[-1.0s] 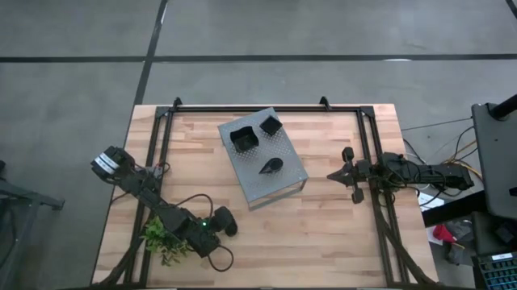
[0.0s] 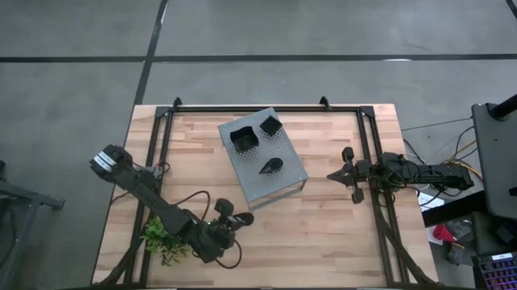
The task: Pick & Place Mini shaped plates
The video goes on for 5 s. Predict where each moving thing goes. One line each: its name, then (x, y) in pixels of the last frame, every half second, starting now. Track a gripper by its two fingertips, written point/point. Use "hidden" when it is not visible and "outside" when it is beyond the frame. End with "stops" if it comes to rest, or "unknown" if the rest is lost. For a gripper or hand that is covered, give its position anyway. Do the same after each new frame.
small round black plate: (246, 218) (260, 184) (270, 156) (270, 157) (271, 158) (274, 162) stops
robot's left gripper: (244, 227)/(244, 227) (257, 201)/(257, 201) (266, 157)/(266, 157) (266, 157)/(266, 157) (269, 158)/(269, 158) (272, 162)/(272, 162) (274, 163)/(274, 163) (269, 174)/(269, 174) (231, 175)/(231, 175) (212, 177)/(212, 177) (208, 180)/(208, 180)

